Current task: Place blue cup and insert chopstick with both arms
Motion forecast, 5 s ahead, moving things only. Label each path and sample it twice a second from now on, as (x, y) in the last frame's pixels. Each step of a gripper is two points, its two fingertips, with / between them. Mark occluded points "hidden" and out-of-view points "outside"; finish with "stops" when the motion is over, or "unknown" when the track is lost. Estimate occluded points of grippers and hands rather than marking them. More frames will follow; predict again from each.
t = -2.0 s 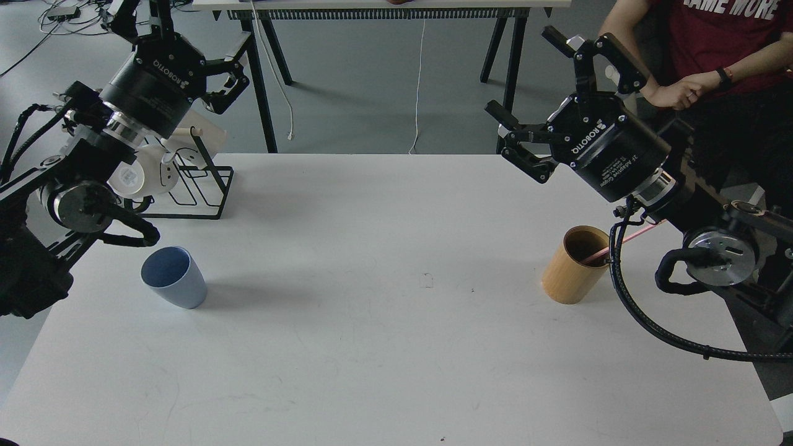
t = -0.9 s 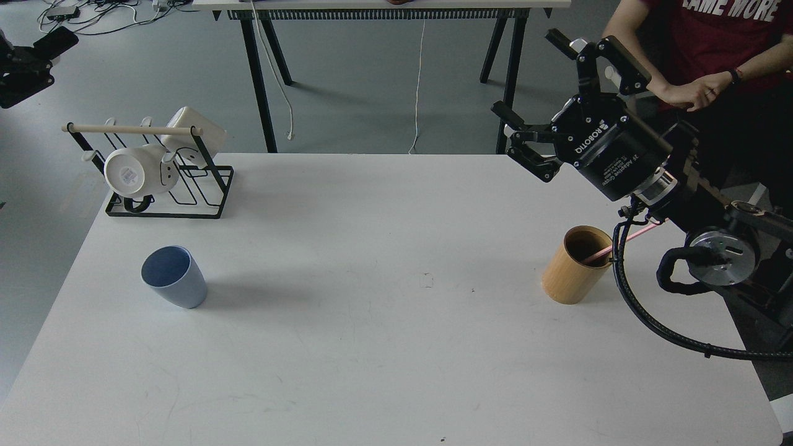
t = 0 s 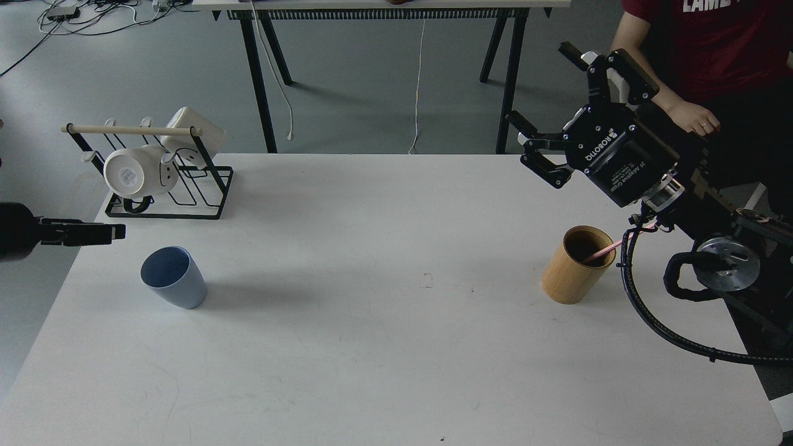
blue cup: (175, 278) (175, 278) (175, 278) (175, 278) (182, 268) (274, 201) (375, 220) (421, 262) (419, 268) stops
robot's left gripper: (120, 231)/(74, 227) (159, 251)/(117, 246) (162, 272)/(124, 269) (164, 265)/(144, 263) (155, 256)/(155, 256) (220, 199)/(220, 199) (383, 209)/(383, 209) (409, 243)/(409, 243) (405, 247)/(405, 247) (404, 248)/(400, 245) (403, 249)/(396, 244)
robot's right gripper: (558, 47)/(510, 110) (562, 50)/(514, 112) (565, 49)/(517, 111) (569, 56)/(522, 118) (570, 58)/(523, 119) (609, 31)/(556, 91) outside/(617, 40) outside/(615, 42) outside/(615, 45) stops

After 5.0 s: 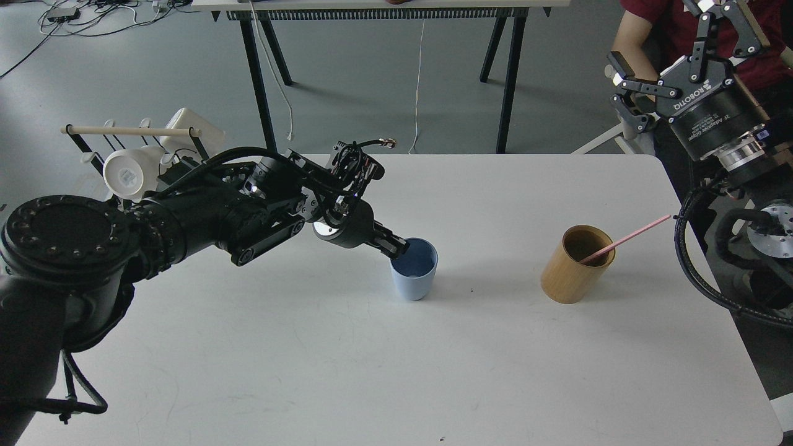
pink chopstick: (611, 248) (611, 248) (611, 248) (611, 248) (611, 248) (611, 248) (611, 248) (611, 248) (610, 248) (610, 244) (637, 221)
robot's left gripper: (403, 249)/(396, 244) (402, 229)/(369, 214) (347, 98)/(327, 127) outside/(278, 45) (243, 14)/(279, 67) (241, 23)/(276, 75) (240, 33)/(274, 84) (239, 41)/(273, 91) stops
robot's right gripper: outside/(613, 49) outside/(612, 51) outside (749, 32)/(770, 53) (687, 162)/(708, 180) (645, 206)/(664, 221) (623, 229)/(639, 240) (624, 224)/(636, 232) (618, 231)/(624, 234) (618, 229)/(620, 230) (652, 204)/(652, 204)

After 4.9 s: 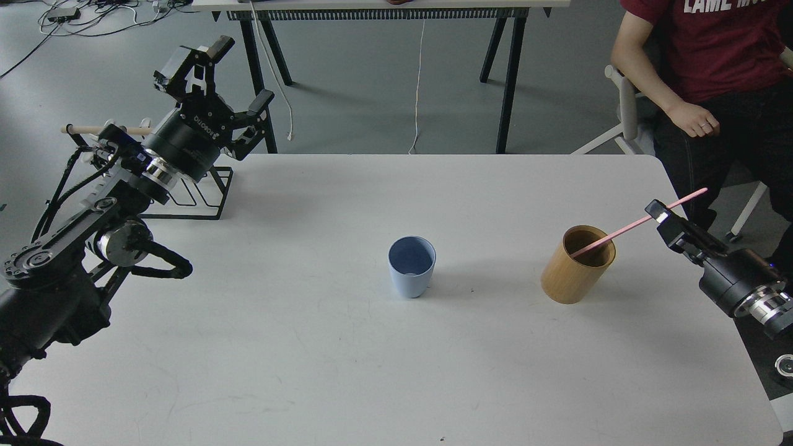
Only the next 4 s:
pink chopstick: (632, 227) (661, 168) (590, 122) (448, 175) (431, 209) (427, 242) (434, 254) stops
robot's left gripper: (236, 46)/(271, 96) (235, 50)/(270, 99) (227, 86)/(259, 131) (233, 99)/(263, 143) (233, 104)/(263, 148) (233, 104)/(263, 148) (230, 102)/(261, 145) (224, 60)/(259, 107) (226, 42)/(262, 91)
robot's right gripper: (648, 209)/(648, 210) (698, 145)/(698, 145) (591, 100)/(591, 100) (445, 156)/(445, 156) (429, 189)/(430, 188) (408, 213)/(432, 195) (413, 102)/(439, 106) outside/(565, 9) (582, 30)/(533, 94)

